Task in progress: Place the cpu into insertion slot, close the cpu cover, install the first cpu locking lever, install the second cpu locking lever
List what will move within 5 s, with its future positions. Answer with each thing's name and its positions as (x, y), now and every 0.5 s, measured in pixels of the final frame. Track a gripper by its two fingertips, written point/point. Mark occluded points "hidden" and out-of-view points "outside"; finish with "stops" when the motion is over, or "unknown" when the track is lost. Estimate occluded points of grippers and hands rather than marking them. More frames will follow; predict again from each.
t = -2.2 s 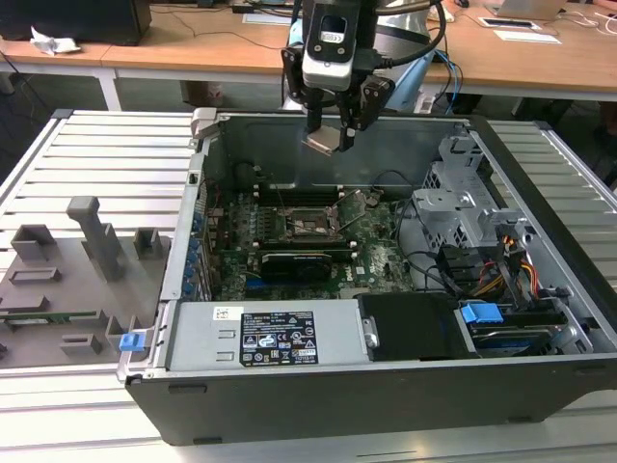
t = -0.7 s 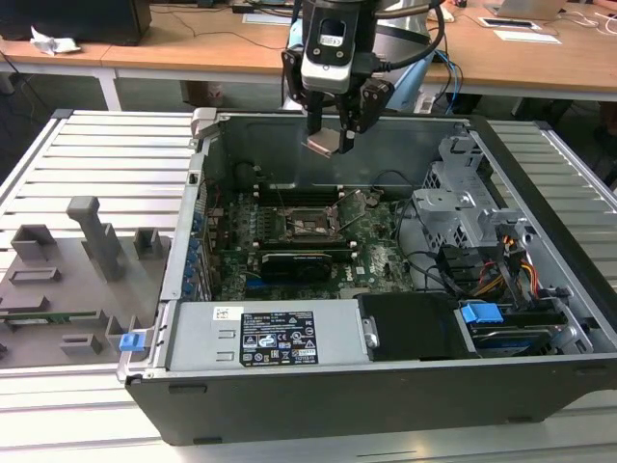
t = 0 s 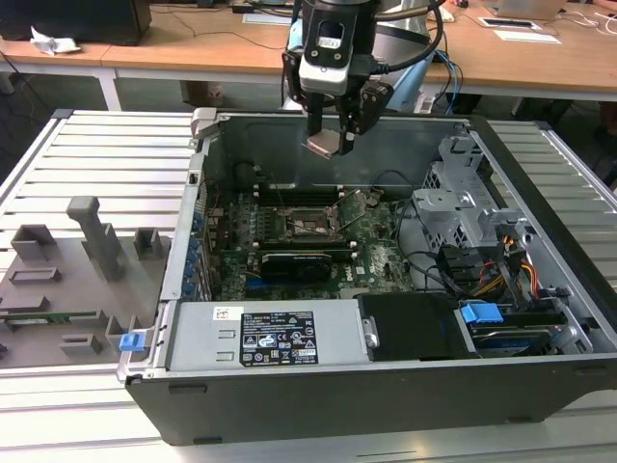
gripper: (343, 155)/(317, 140) (342, 157)/(318, 141) (342, 158)/(319, 142) (342, 159)/(319, 143) (342, 160)/(319, 144) (342, 161)/(319, 144) (342, 162)/(319, 145) (341, 165)/(320, 147) stops

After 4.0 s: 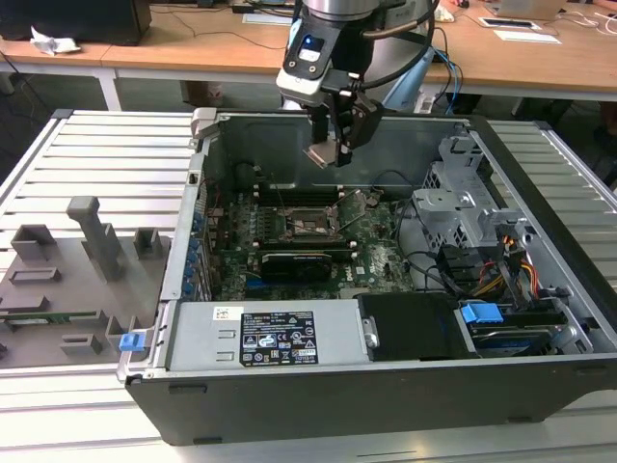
square silver CPU: (326, 152) (326, 153) (326, 154) (326, 155) (325, 157) (325, 159) (324, 161) (324, 163) stops
gripper: (341, 167)/(321, 148) (341, 167)/(321, 149) (340, 168)/(321, 150) (340, 169)/(321, 151) (339, 173)/(323, 153) (338, 176)/(324, 156) (337, 177)/(324, 157) (336, 179)/(323, 159) stops

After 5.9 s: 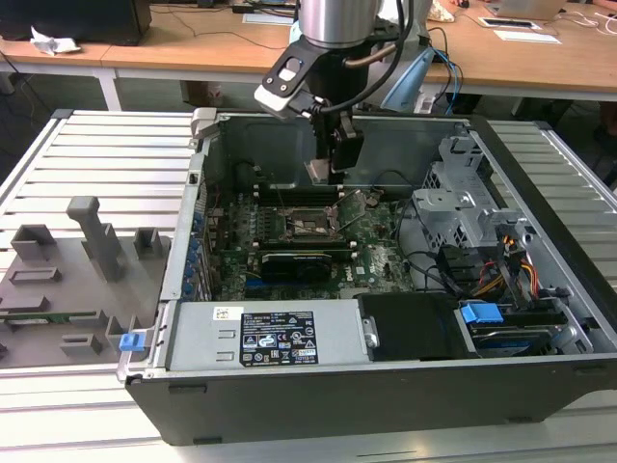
square silver CPU: (323, 170) (323, 172) (323, 174) (323, 176) (322, 178) (322, 180) (322, 181) (321, 182) (321, 183) (321, 185) (320, 189)
gripper: (334, 185)/(325, 164) (334, 186)/(325, 165) (333, 189)/(326, 168) (331, 193)/(327, 172) (330, 195)/(327, 174) (330, 196)/(327, 175) (330, 197)/(327, 176) (330, 198)/(327, 177) (330, 199)/(327, 178) stops

